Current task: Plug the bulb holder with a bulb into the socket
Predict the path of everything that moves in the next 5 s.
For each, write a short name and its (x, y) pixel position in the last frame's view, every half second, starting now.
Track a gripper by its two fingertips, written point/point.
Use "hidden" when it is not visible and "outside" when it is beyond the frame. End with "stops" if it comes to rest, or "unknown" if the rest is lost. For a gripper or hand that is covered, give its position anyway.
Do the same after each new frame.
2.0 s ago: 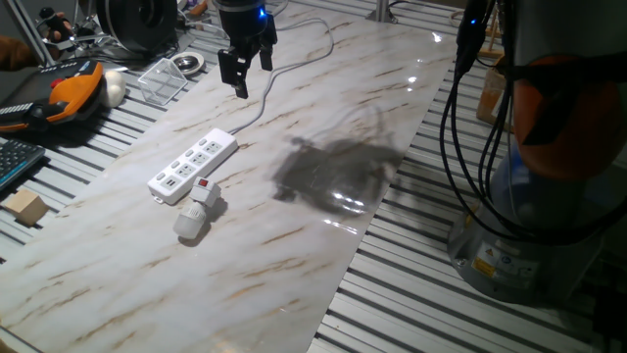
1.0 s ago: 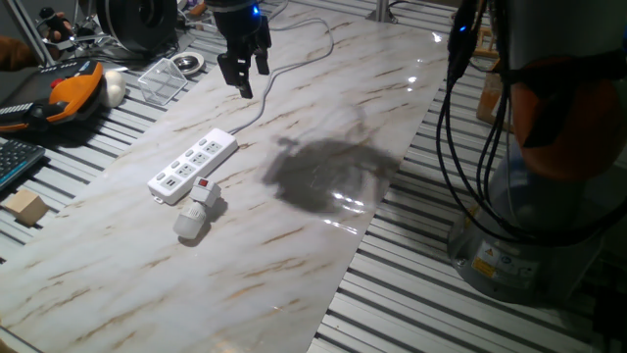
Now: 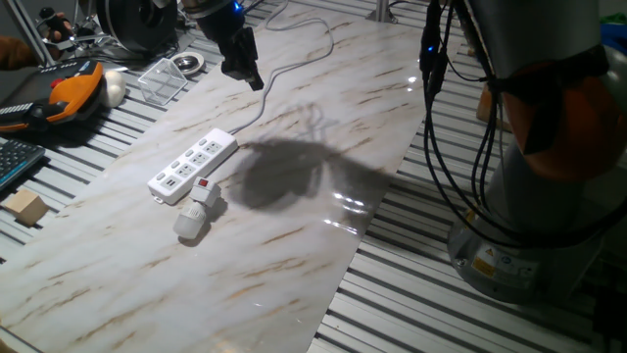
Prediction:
gripper: (257, 86)/(258, 86) (257, 86)/(257, 86) (257, 86)/(257, 86) (257, 86)/(257, 86) (257, 87)/(257, 87) (253, 89)/(253, 89) (232, 114)/(232, 114) (230, 122)/(230, 122) stops

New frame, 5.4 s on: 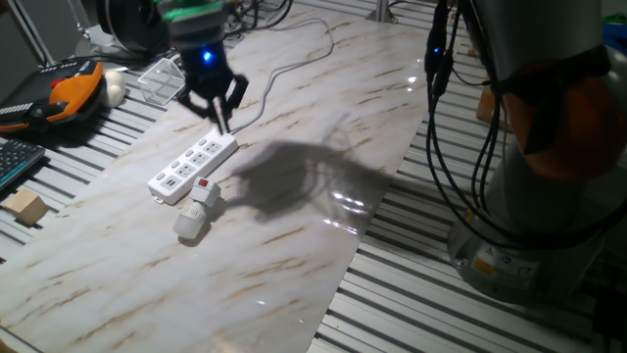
white bulb holder with bulb: (197, 208) (197, 208) (197, 208) (197, 208) (197, 208) (197, 208) (197, 208) (198, 206) (199, 204) (200, 196) (200, 184)
gripper: (220, 131)/(224, 129) (189, 158)/(209, 154) (171, 170)/(207, 168) (174, 177)/(208, 179) (178, 181)/(211, 186) (182, 184)/(216, 188) (185, 187)/(218, 192) (191, 188)/(212, 192) (192, 188)/(213, 190) (193, 167)/(214, 166) (190, 162)/(211, 158)

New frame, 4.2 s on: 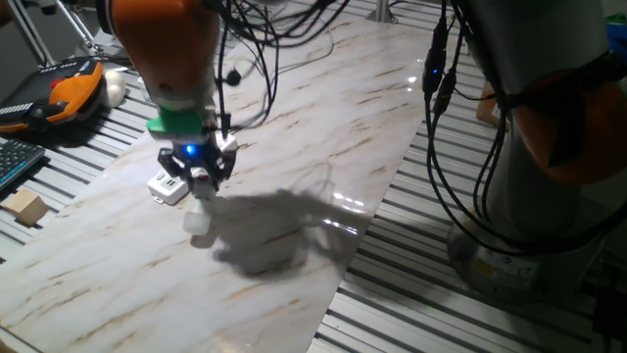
white bulb holder with bulb: (200, 203) (200, 191) (200, 179) (199, 171) (195, 168) (194, 169) (198, 166) (201, 164) (204, 162) stops
gripper: (193, 182)/(214, 183) (191, 164)/(213, 161) (188, 158)/(209, 153) (181, 157)/(201, 151) (174, 157)/(193, 149) (171, 158)/(187, 148) (173, 160)/(187, 148) (177, 160)/(188, 148) stops

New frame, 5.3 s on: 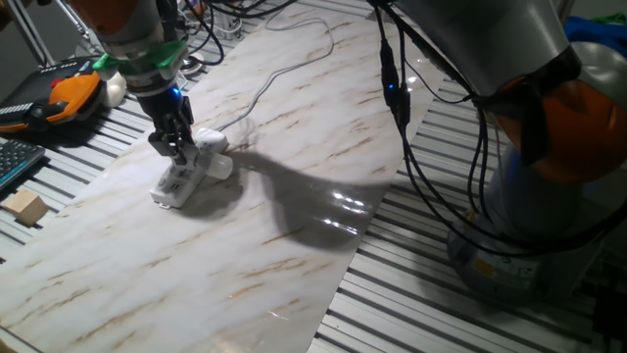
gripper: (180, 161)/(188, 147) (180, 161)/(188, 148) (182, 162)/(190, 149) (181, 164)/(189, 150) (179, 166)/(188, 153) (179, 167)/(188, 154) (177, 167)/(187, 154) (176, 168)/(186, 155) (176, 169)/(186, 156) (171, 169)/(188, 148) (180, 151)/(194, 131)

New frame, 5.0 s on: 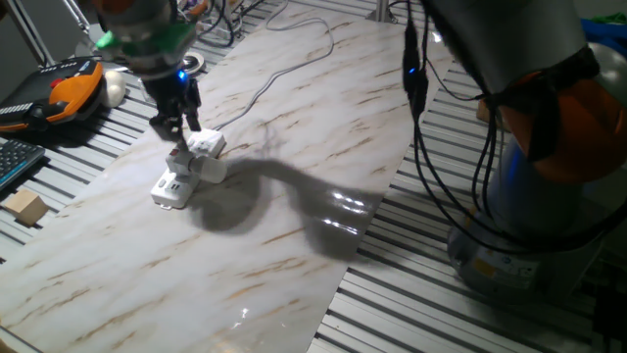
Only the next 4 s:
gripper: (181, 148)/(194, 130) (201, 127)/(205, 120) (211, 119)/(211, 119) (207, 121)/(207, 121) stops

